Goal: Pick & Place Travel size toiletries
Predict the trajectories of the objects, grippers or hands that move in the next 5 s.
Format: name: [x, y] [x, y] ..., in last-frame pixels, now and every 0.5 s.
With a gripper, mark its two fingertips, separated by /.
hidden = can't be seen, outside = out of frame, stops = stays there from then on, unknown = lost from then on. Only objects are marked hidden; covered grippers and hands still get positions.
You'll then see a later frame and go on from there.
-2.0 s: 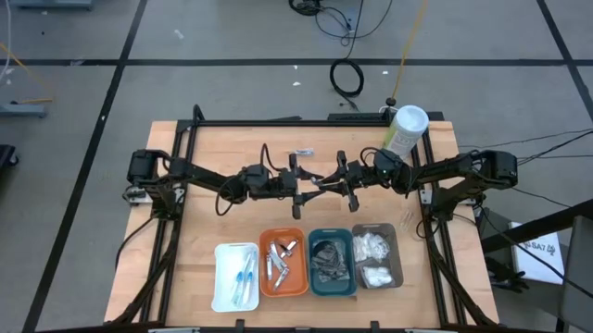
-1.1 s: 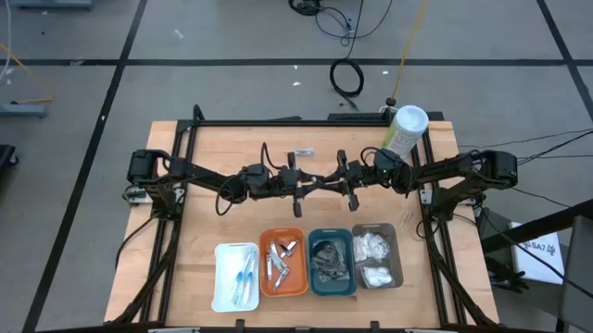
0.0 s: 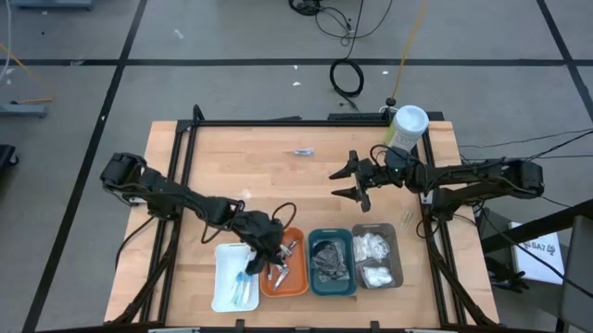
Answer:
small silver toothpaste tube: [303, 152] [303, 152] [303, 152] [303, 152] [303, 152] [303, 154] [304, 160] [305, 166] [314, 179] [314, 182] [314, 184]
robot's left gripper: [285, 261]/[284, 264] [288, 255]/[286, 263] [288, 228]/[285, 240] [287, 182]/[286, 195] [283, 172]/[284, 182] [282, 168]/[284, 178] [282, 168]/[284, 178] [282, 170]/[284, 181] [295, 176]/[296, 189] [313, 176]/[314, 190] [319, 176]/[320, 190]
robot's right gripper: [331, 191]/[329, 178] [331, 191]/[329, 178] [327, 179]/[328, 167] [305, 167]/[308, 156] [304, 158]/[307, 148] [311, 161]/[312, 156] [312, 162]/[312, 161] [309, 168]/[309, 167] [317, 181]/[317, 179] [317, 184]/[317, 183] [317, 187]/[317, 185]

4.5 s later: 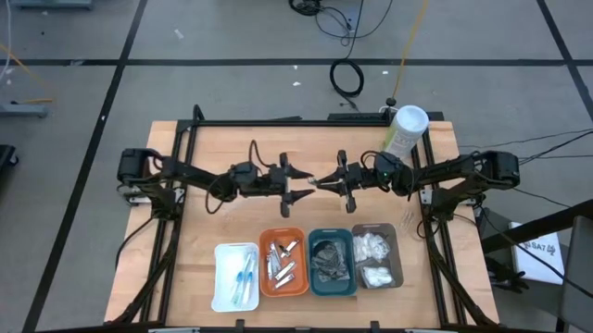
small silver toothpaste tube: [314, 182] [314, 184] [310, 195] [296, 238] [294, 253] [296, 264] [300, 268] stops
robot's left gripper: [313, 176]/[314, 190] [319, 176]/[320, 190] [320, 186]/[320, 189] [298, 237]/[297, 239] [293, 248]/[293, 251] [292, 242]/[290, 253] [267, 210]/[256, 225] [227, 172]/[225, 191] [231, 175]/[231, 192] stops
robot's right gripper: [317, 184]/[317, 183] [317, 187]/[317, 185] [317, 188]/[316, 183] [332, 183]/[332, 166] [336, 185]/[336, 170] [336, 185]/[336, 170] [339, 181]/[339, 166] [360, 171]/[361, 156] [364, 174]/[366, 160] [367, 173]/[370, 160] [376, 175]/[378, 161]

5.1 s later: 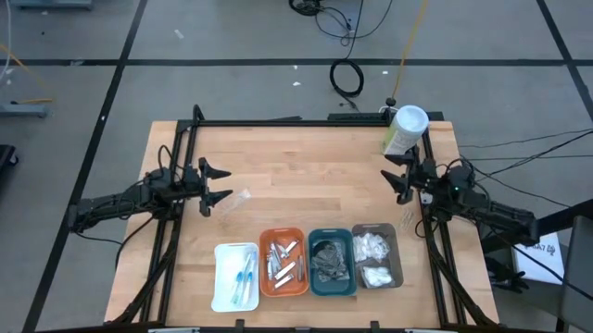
robot's left gripper: [233, 175]/[234, 191] [232, 173]/[234, 190] [232, 174]/[234, 190] [232, 174]/[234, 190] [235, 187]/[233, 204] stops
robot's right gripper: [377, 174]/[379, 160] [371, 181]/[374, 168] [370, 198]/[371, 184] [370, 205]/[370, 190] stops

